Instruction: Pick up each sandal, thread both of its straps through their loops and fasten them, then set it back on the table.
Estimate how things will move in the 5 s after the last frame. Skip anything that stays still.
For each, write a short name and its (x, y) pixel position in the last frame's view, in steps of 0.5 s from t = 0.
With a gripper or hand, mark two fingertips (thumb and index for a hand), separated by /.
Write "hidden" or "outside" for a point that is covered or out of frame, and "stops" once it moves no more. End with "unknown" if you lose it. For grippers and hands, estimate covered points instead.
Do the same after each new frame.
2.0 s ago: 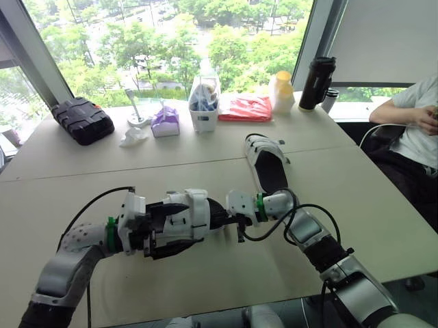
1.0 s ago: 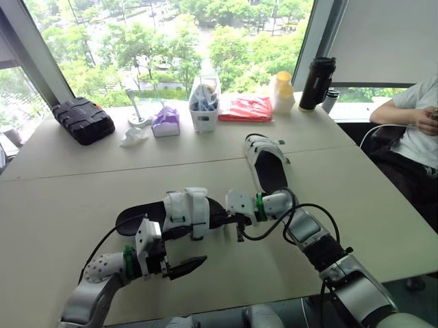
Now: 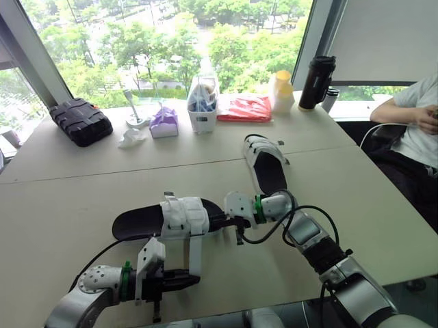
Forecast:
left gripper: (199, 277)/(200, 280) (192, 239)/(193, 243) (195, 194)/(196, 197) (198, 177)/(201, 181) (182, 161)/(193, 169) (191, 172)/(197, 178) (199, 183)/(201, 187) (198, 175)/(198, 179) (192, 171)/(193, 175) (192, 179)/(193, 182) (177, 176)/(181, 183)

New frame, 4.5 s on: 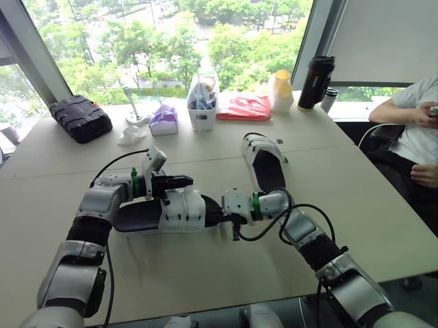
white sandal with black insole: (168, 214) (169, 213) (170, 213) (174, 212) (179, 209) (182, 208) (183, 208) (183, 208) (183, 208) (178, 198) (158, 177)
smartphone: (435, 111) hidden hidden hidden (393, 94) hidden hidden hidden (359, 124) (357, 115) (355, 112)
left gripper: (192, 179)/(193, 182) (177, 176)/(181, 183) (163, 173)/(170, 184) (161, 191)/(165, 208) (179, 193)/(176, 206) (172, 192)/(171, 204) (162, 188)/(166, 203) (177, 175)/(175, 202) (199, 180)/(192, 201) (199, 181)/(195, 190) (166, 151)/(172, 161)
right gripper: (205, 216)/(206, 222) (208, 216)/(208, 222) (210, 215)/(210, 221) (233, 199)/(233, 203) (239, 194)/(239, 197) (237, 195)/(238, 198) (235, 197)/(236, 200) (233, 197)/(233, 200) (234, 197)/(234, 200) (233, 198)/(233, 200) (229, 200)/(229, 203)
human hand on the left: (433, 104)/(437, 119) (435, 104)/(437, 116) (436, 103)/(437, 114) (437, 99)/(437, 109) (408, 98)/(402, 97) (378, 115)/(373, 115) (357, 132)/(354, 136) (359, 131)/(357, 137) (361, 119)/(362, 127) (367, 113)/(361, 113) (371, 109)/(365, 109)
human hand on the right: (421, 165)/(412, 168) (423, 166)/(414, 169) (426, 167)/(417, 169) (430, 168)/(422, 171) (432, 169)/(423, 172) (430, 169)/(422, 172) (429, 169)/(420, 172) (428, 167)/(419, 170) (424, 161)/(415, 163) (420, 155)/(410, 158) (417, 152)/(407, 156)

